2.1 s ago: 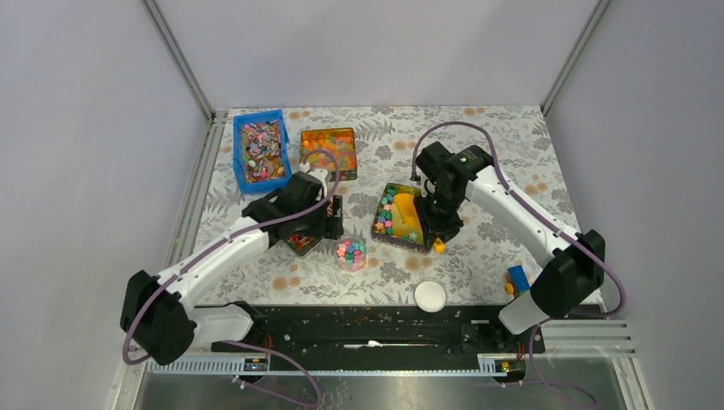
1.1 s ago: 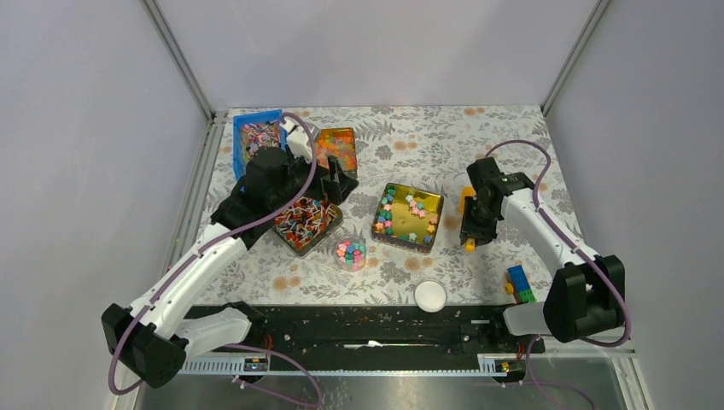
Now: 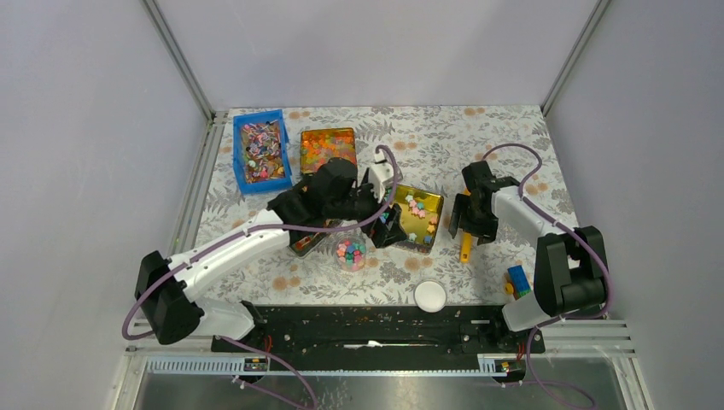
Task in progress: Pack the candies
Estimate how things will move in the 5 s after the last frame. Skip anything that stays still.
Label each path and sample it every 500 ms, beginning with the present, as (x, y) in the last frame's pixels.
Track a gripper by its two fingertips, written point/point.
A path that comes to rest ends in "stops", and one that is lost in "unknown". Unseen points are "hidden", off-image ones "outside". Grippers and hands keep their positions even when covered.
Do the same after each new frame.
round silver jar lid: (430, 297) hidden hidden hidden hidden hidden hidden hidden (407, 242) (362, 218) (343, 203)
robot's left gripper: (390, 210)/(407, 236) (407, 241)/(416, 275) (415, 276)/(408, 312) (420, 293)/(407, 326) (425, 296)/(413, 322) (424, 297)/(418, 312) (422, 302)/(421, 303) (424, 290)/(424, 291) (409, 262)/(409, 263) (366, 230)/(366, 231) (352, 213)/(353, 213)
robot's right gripper: (454, 236)/(478, 242) (449, 232)/(480, 241) (451, 239)/(481, 252) (457, 246)/(489, 260) (463, 253)/(495, 267) (464, 258)/(496, 272) (465, 261)/(497, 275) (463, 253)/(496, 267) (441, 216)/(469, 231) (408, 195)/(434, 208) (386, 196)/(411, 208)

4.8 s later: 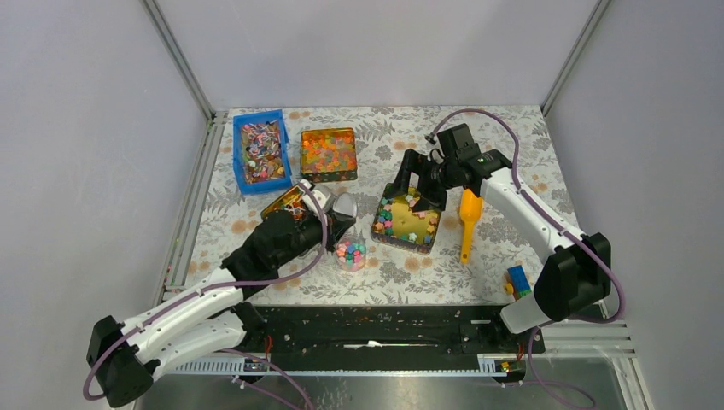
round silver jar lid: (345, 206) (340, 198) (347, 188) (359, 179) (361, 172) (361, 163) (360, 155) (360, 149) (358, 147) (358, 149) (358, 154)
robot's left gripper: (355, 218)/(355, 218) (346, 209)/(346, 209) (348, 199)/(348, 199) (361, 188)/(361, 188) (361, 177)/(361, 177) (360, 163)/(360, 163) (359, 157)/(359, 157) (358, 153)/(359, 153) (357, 152)/(357, 152) (357, 152)/(357, 152) (352, 149)/(356, 165)
robot's right gripper: (387, 196)/(412, 208) (384, 194)/(408, 207) (373, 180)/(392, 198) (367, 170)/(383, 191) (364, 158)/(378, 182) (357, 149)/(370, 174) (354, 139)/(365, 164) (353, 132)/(363, 158) (353, 129)/(363, 155) (353, 131)/(362, 155) (354, 137)/(363, 159)

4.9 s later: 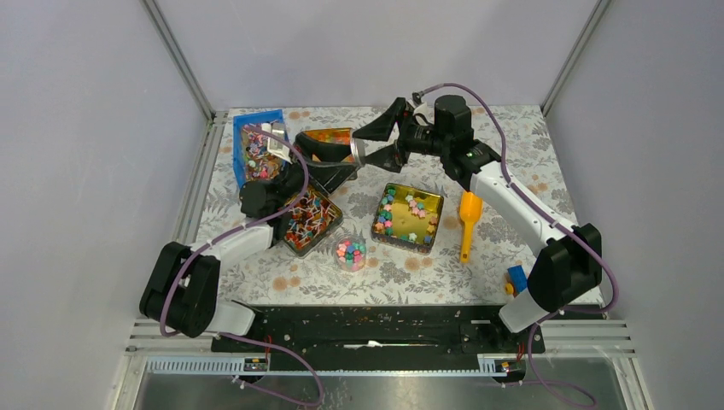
round silver jar lid: (358, 152) (364, 170) (366, 199) (362, 234) (356, 249) stops
robot's left gripper: (354, 146)/(358, 162) (335, 177)/(349, 189) (307, 197)/(333, 214) (287, 218)/(317, 224) (262, 224)/(296, 220) (249, 229)/(283, 220) (249, 231)/(283, 221) (250, 231)/(283, 221) (253, 230)/(286, 220) stops
robot's right gripper: (354, 135)/(363, 158) (357, 155)/(371, 173) (359, 186)/(378, 197) (346, 235)/(370, 229) (340, 253)/(363, 237) (342, 257)/(363, 237) stops

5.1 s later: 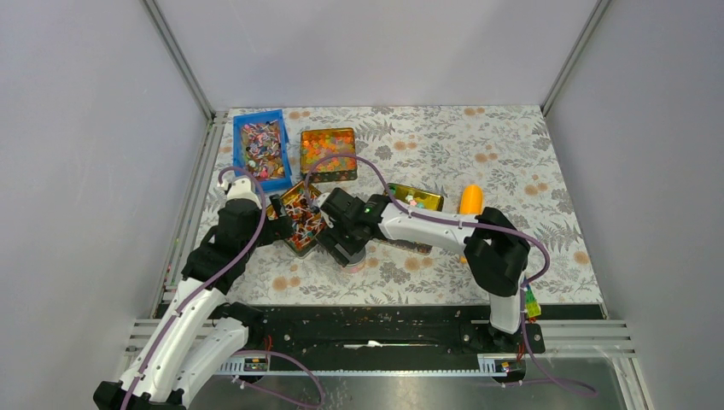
robot's left gripper: (256, 227)/(289, 219) (257, 226)/(290, 217) (258, 224)/(291, 216) (260, 222)/(292, 213) (268, 224)/(300, 219) (285, 225)/(316, 222) (302, 236)/(329, 233) (321, 252)/(338, 246) (330, 256)/(338, 252) (338, 257)/(344, 255) (349, 261)/(353, 260)
robot's right gripper: (341, 262)/(359, 240) (343, 264)/(361, 243) (342, 264)/(361, 241) (370, 289)/(389, 264) (372, 285)/(394, 262) (370, 265)/(396, 254) (377, 235)/(404, 236) (371, 244)/(394, 249) (362, 254)/(381, 258) (363, 257)/(375, 259) (370, 267)/(380, 267)

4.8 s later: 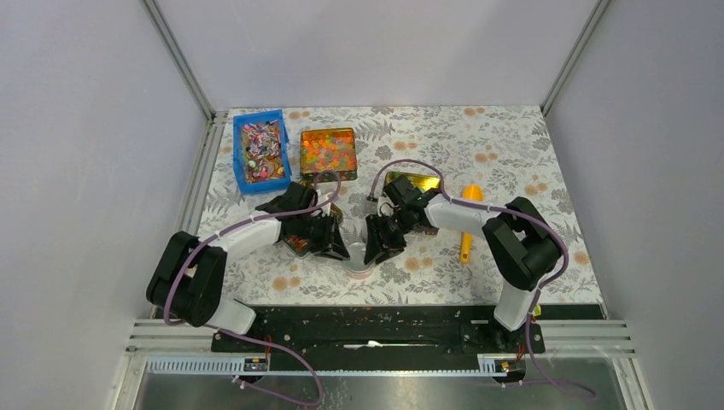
round silver jar lid: (359, 257) (363, 262) (367, 265) (375, 265) (380, 265) (383, 264) (384, 264) (385, 263) (388, 264) (391, 265) (391, 257)
clear jar of colourful candies: (359, 262) (364, 266) (368, 268) (375, 268) (380, 268) (383, 267) (384, 267) (385, 266) (388, 267) (391, 269) (391, 261)
robot's left gripper: (346, 259)/(349, 258) (354, 265)/(363, 264) (344, 253)/(368, 257) (333, 198)/(358, 214) (338, 229)/(351, 260) (358, 257)/(361, 288) (367, 262)/(374, 292) (372, 260)/(380, 289) (380, 258)/(388, 287) (389, 258)/(394, 287) (390, 260)/(394, 286)
robot's right gripper: (366, 263)/(376, 263) (376, 271)/(385, 272) (378, 271)/(388, 272) (389, 267)/(398, 267) (397, 265)/(427, 258) (404, 245)/(434, 239) (408, 239)/(439, 234) (414, 234)/(445, 229) (419, 229)/(450, 225) (419, 222)/(451, 218) (419, 220)/(452, 218)

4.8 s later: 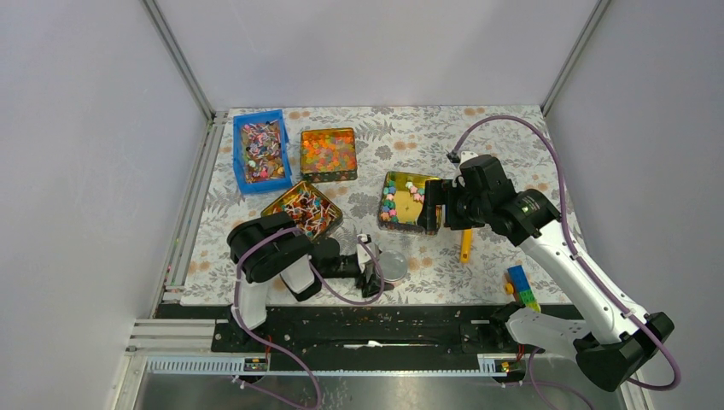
round silver jar lid: (391, 266) (391, 237) (376, 198) (366, 178) (363, 176) (364, 173) (365, 172) (367, 173) (368, 174) (367, 175) (361, 191)
clear jar of colourful candies: (391, 270) (391, 241) (376, 203) (366, 184) (364, 182) (365, 179) (365, 178) (367, 179) (368, 179) (367, 181) (361, 196)
robot's left gripper: (390, 260)/(395, 285) (394, 242)/(399, 270) (372, 186)/(383, 215) (365, 171)/(375, 203) (365, 167)/(375, 199) (365, 162)/(375, 195) (367, 163)/(377, 195) (369, 163)/(378, 194) (370, 165)/(378, 196) (367, 167)/(376, 198) (359, 185)/(367, 215)
robot's right gripper: (419, 220)/(451, 218) (418, 220)/(450, 219) (387, 195)/(413, 196) (360, 176)/(378, 187) (356, 168)/(365, 180) (353, 165)/(361, 182) (353, 167)/(358, 181) (352, 173)/(362, 192) (353, 175)/(359, 188) (367, 173)/(382, 185) (387, 177)/(404, 165)

